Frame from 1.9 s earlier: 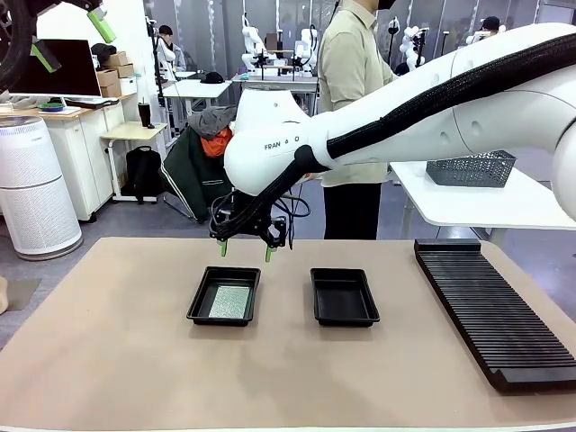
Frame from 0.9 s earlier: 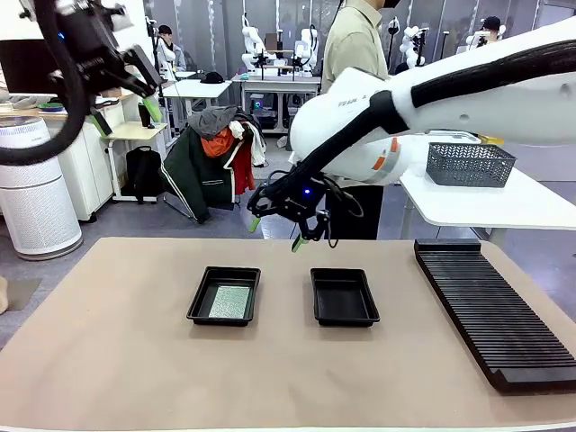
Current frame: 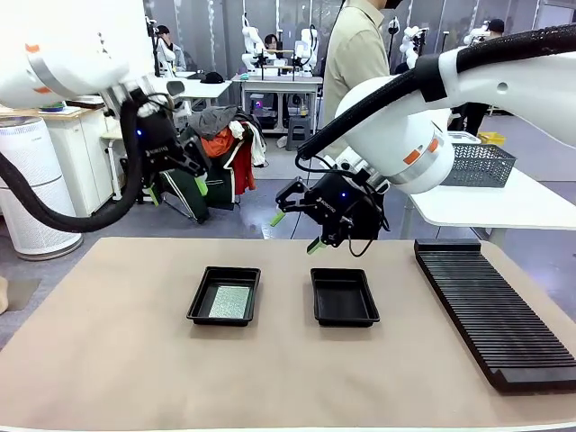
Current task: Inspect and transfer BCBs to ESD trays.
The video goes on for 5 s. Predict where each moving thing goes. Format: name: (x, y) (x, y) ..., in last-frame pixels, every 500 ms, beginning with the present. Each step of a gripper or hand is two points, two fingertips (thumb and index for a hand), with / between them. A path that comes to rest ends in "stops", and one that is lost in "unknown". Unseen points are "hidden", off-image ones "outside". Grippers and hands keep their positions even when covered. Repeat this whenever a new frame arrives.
robot's left gripper: (202, 191)/(160, 200) (208, 224)/(168, 229) (216, 245)/(177, 247) (222, 261)/(185, 261) (220, 277)/(183, 277) (214, 287)/(178, 287) (214, 293)/(177, 293) (214, 292)/(178, 292) (211, 293)/(181, 293) (208, 293)/(188, 293) (205, 294)/(194, 294)

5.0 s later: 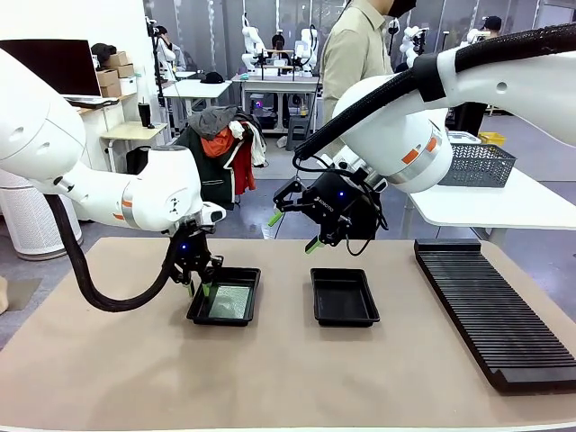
black plastic tray: (225, 296) (225, 296) (225, 295) (224, 293) (221, 290) (193, 285) (158, 284) (117, 287) (112, 292) (114, 295) (114, 297)
shiny pale green circuit board: (229, 301) (229, 301) (229, 301) (228, 300) (226, 296) (197, 292) (161, 291) (121, 295) (116, 299) (117, 303) (117, 304)
hand on the left: outside outside outside outside outside outside (475, 148)/(472, 157) (469, 158)/(470, 167) (480, 152)/(482, 160) outside outside
robot's left gripper: (205, 294)/(194, 294) (202, 295)/(201, 295) (203, 294)/(202, 294) (205, 292)/(204, 292) (202, 289)/(201, 289) (188, 284)/(187, 285) (141, 284)/(140, 284) (94, 288)/(93, 289) (91, 290)/(90, 290) (93, 295)/(92, 295) (94, 295)/(92, 295)

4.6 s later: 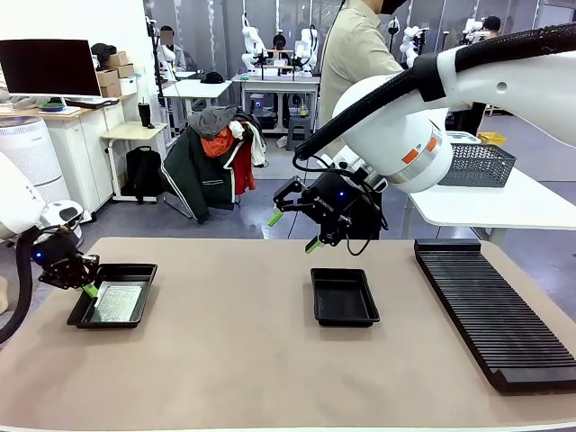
robot's left gripper: (93, 295)/(92, 295) (97, 294)/(90, 296) (100, 291)/(84, 295) (97, 276)/(58, 283) (89, 266)/(47, 269) (88, 262)/(45, 264) stops

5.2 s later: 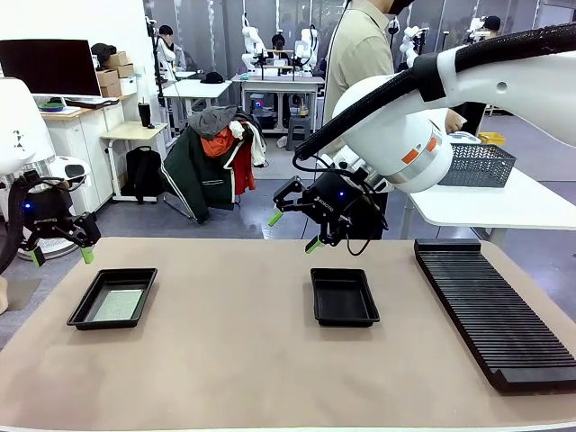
hand on the left: (459, 117)/(464, 122) (460, 114)/(464, 122) (459, 113)/(464, 120) (456, 115)/(462, 119) outside outside outside outside (309, 185)/(304, 198) (308, 186)/(303, 199) (301, 204)/(297, 214)
hand on the right: outside outside outside outside outside outside outside outside (492, 273)/(498, 278) (493, 284)/(500, 290) (470, 251)/(477, 258)

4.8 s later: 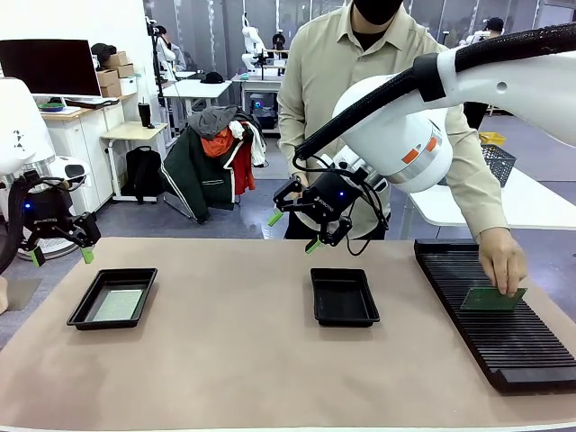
hand on the left: (307, 186)/(302, 200) (292, 229)/(288, 236) (306, 233)/(301, 238) (320, 236)/(314, 240) (345, 226)/(339, 230) (371, 216)/(365, 220) (388, 209)/(381, 214) (391, 208)/(384, 212) (389, 209)/(380, 215) (390, 211)/(380, 217) (385, 200)/(379, 214)
hand on the right: (495, 287)/(502, 293) (432, 197)/(438, 204) outside outside outside outside outside outside outside outside outside
robot's right gripper: (305, 249)/(271, 223) (305, 249)/(271, 223) (312, 244)/(278, 220) (386, 220)/(352, 205) (487, 197)/(469, 199) (549, 179)/(564, 196) (568, 171)/outside (573, 172)/outside (573, 172)/outside (560, 181)/outside (533, 210)/(564, 237)

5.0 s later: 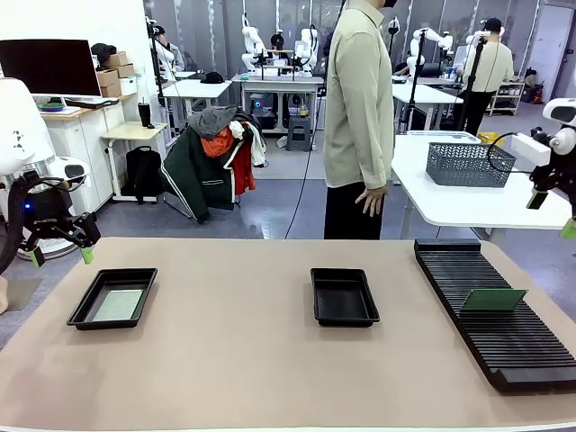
hand on the left: (385, 200)/(379, 214) (387, 197)/(377, 203) (386, 196)/(378, 201) (386, 196)/(379, 203) (388, 198)/(380, 210) (391, 200)/(381, 218) (388, 209)/(383, 225) (389, 211)/(386, 228) (394, 206)/(389, 228) stops
robot's right gripper: (533, 210)/(564, 237) (511, 234)/(536, 262) (494, 254)/(517, 283) (489, 274)/(511, 304) (487, 282)/(508, 313) (485, 286)/(504, 316) (484, 286)/(503, 317) (485, 288)/(502, 315) (491, 291)/(502, 311) (492, 296)/(499, 307) (494, 300)/(496, 304)

